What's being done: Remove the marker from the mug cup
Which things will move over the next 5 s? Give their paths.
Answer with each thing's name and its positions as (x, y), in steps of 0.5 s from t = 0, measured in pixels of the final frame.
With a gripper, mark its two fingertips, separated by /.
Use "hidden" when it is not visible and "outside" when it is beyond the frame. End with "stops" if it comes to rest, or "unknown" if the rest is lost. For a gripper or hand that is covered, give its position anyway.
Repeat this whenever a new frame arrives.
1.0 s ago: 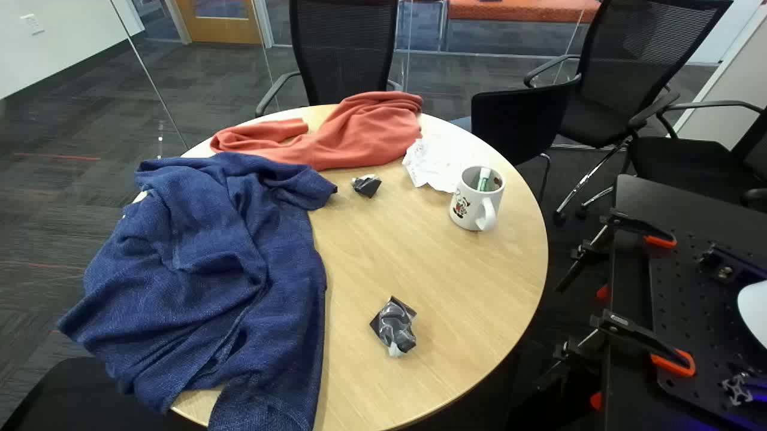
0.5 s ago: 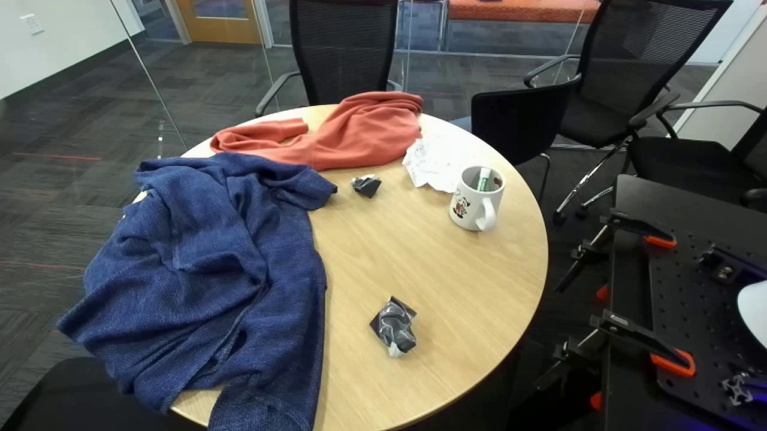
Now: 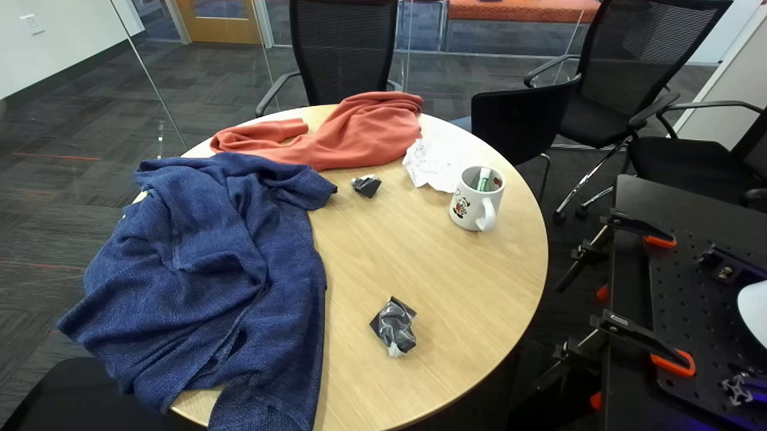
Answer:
gripper: outside outside (567, 56)/(515, 65) (555, 97)/(499, 105) (556, 103)/(501, 112) (539, 132)/(488, 137) (526, 154)/(477, 156) (526, 154)/(478, 157) (515, 161)/(482, 164) (508, 171)/(479, 175) (497, 178)/(474, 180)

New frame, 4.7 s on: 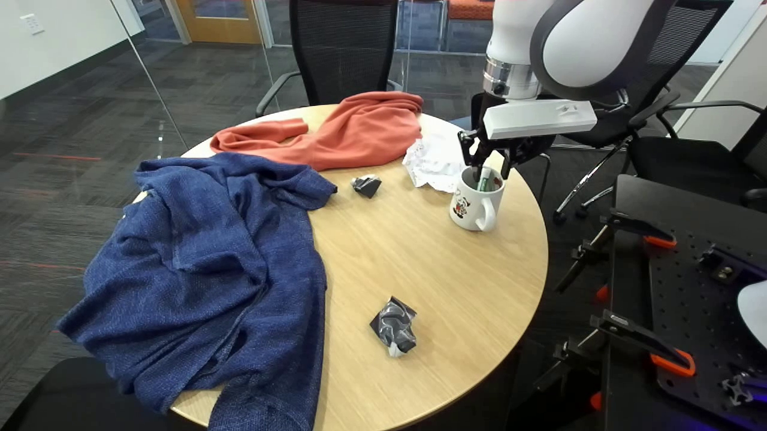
green marker: (481, 190) (481, 190) (480, 190) (479, 189) (480, 178) (481, 160) (475, 132) (455, 123) (432, 146) (418, 186) (415, 201)
gripper: (502, 175)/(477, 178) (494, 181)/(472, 182) (490, 182)/(471, 183) (487, 184)/(473, 185) (482, 178)/(473, 178) (487, 153)/(477, 153) (486, 109)/(476, 108) (459, 96)/(450, 95) (433, 119)/(422, 118) (423, 168)/(412, 169) (417, 184)/(407, 185)

